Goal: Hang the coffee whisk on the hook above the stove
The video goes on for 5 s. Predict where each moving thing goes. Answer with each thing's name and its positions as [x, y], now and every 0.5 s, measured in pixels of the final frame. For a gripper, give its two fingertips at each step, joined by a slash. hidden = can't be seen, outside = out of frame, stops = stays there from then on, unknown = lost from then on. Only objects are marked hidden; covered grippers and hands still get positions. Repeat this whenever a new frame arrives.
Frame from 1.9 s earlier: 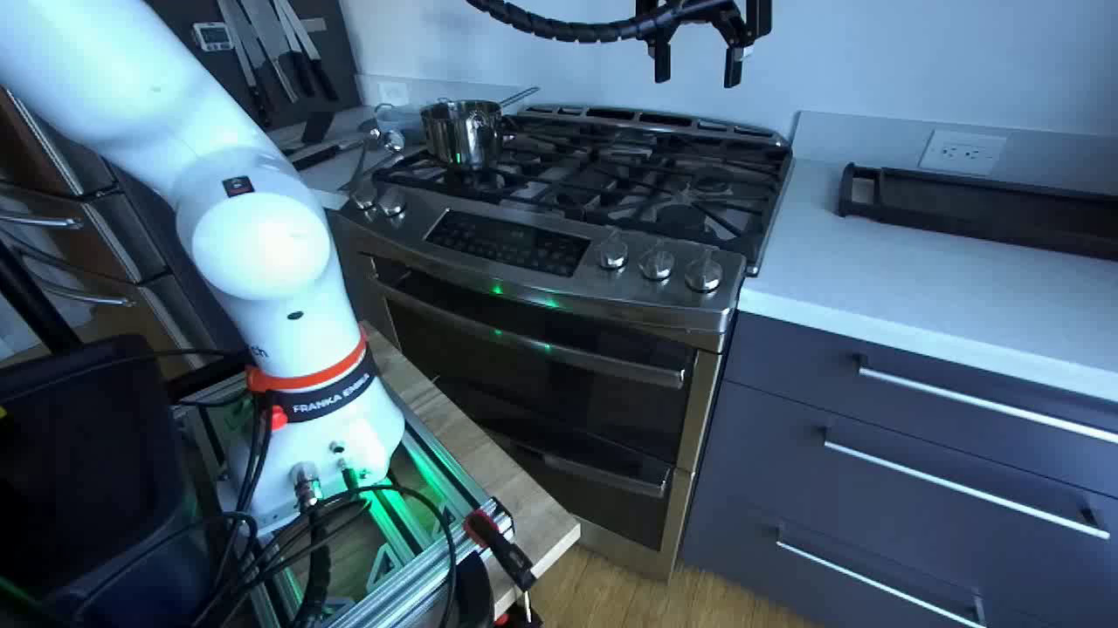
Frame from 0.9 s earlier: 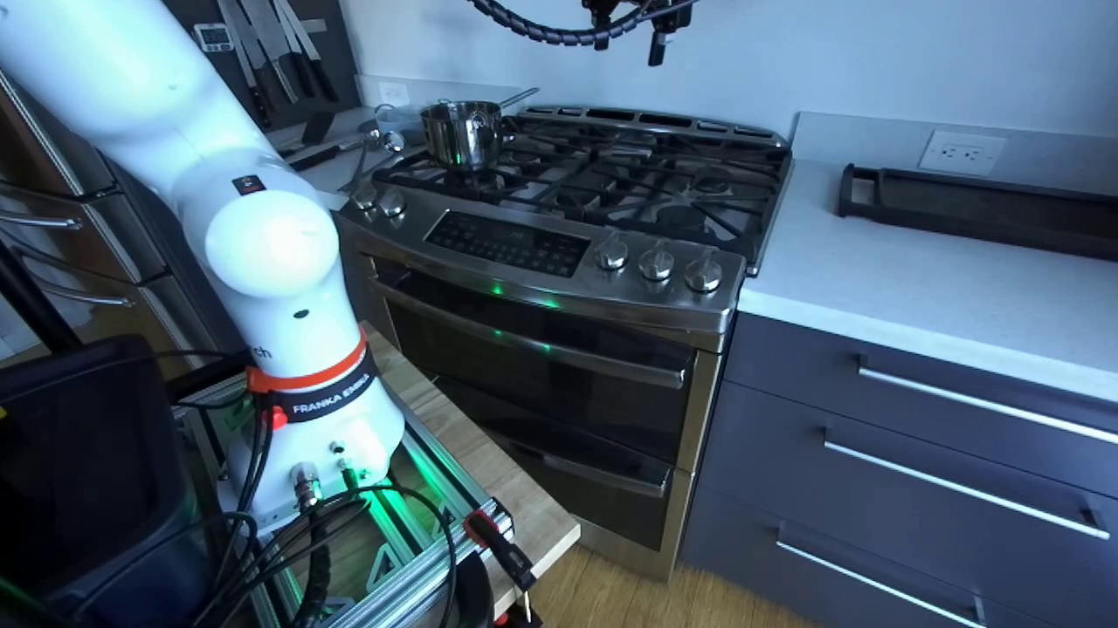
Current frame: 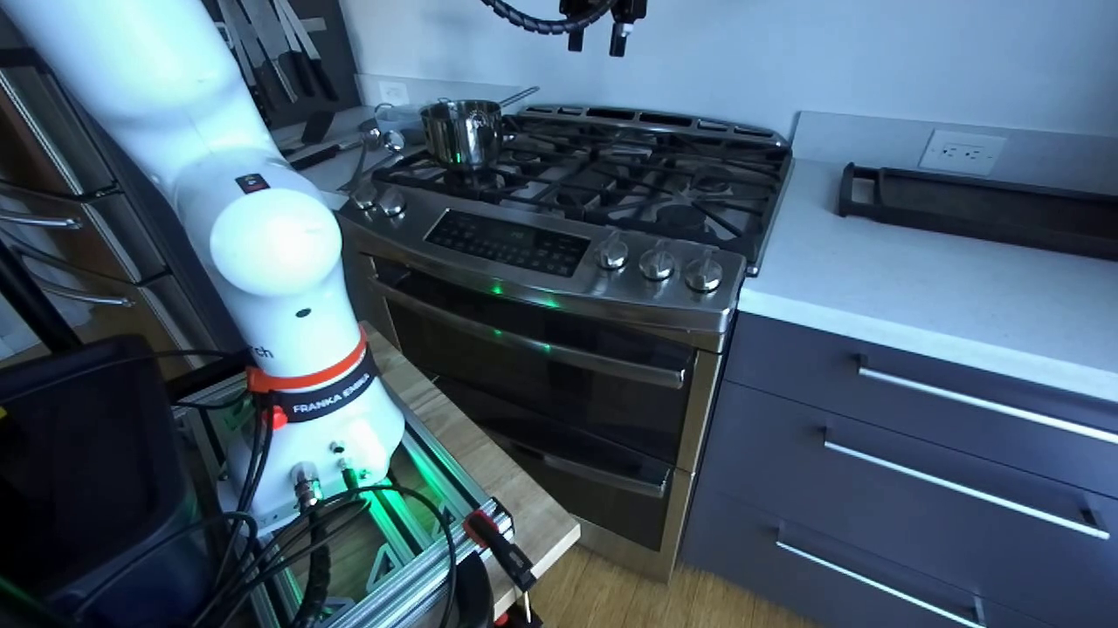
gripper: [617, 56]/[577, 53] [608, 57]/[572, 54] [551, 62]/[536, 62] [511, 80]/[511, 68] [505, 83]/[507, 71] [491, 75]/[497, 64] [465, 81]/[481, 73] [464, 82]/[480, 74] [449, 94]/[470, 90] [440, 95]/[467, 94] [439, 102]/[469, 99]

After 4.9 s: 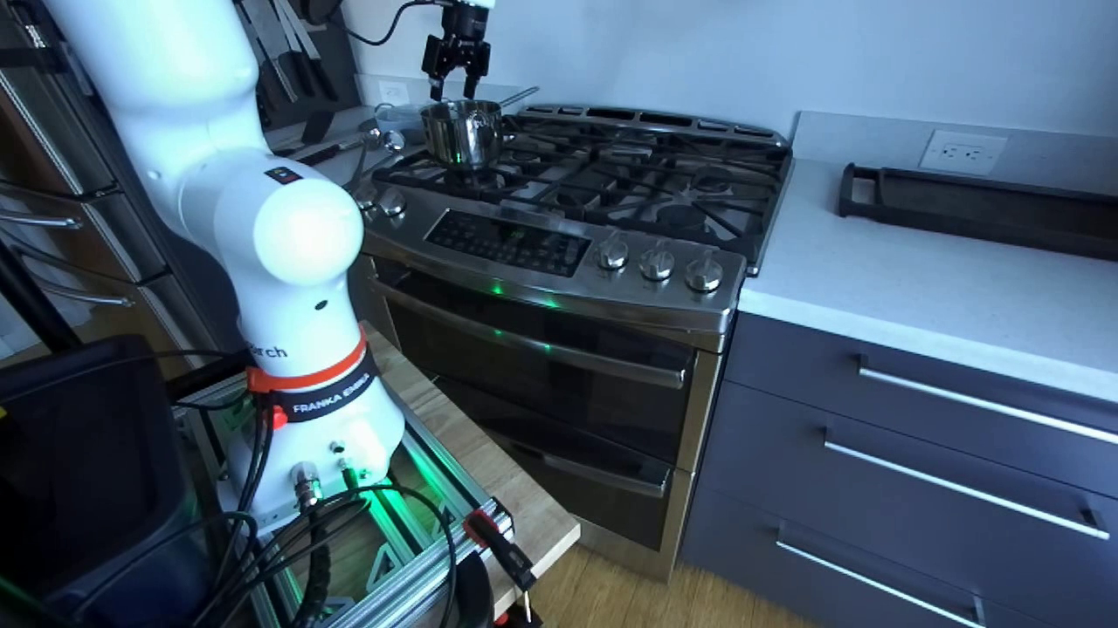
metal coffee whisk: [472, 117] [472, 117] [472, 117] [472, 115] [476, 105] [479, 94] [483, 58] [487, 21] [500, 4] [500, 4] hidden
gripper: [438, 102]/[468, 99] [445, 103]/[473, 96] [451, 111]/[476, 102] [461, 117]/[470, 114] [466, 114]/[467, 114] [472, 100]/[473, 100] [475, 62]/[476, 62] [469, 17]/[470, 16] outside outside outside

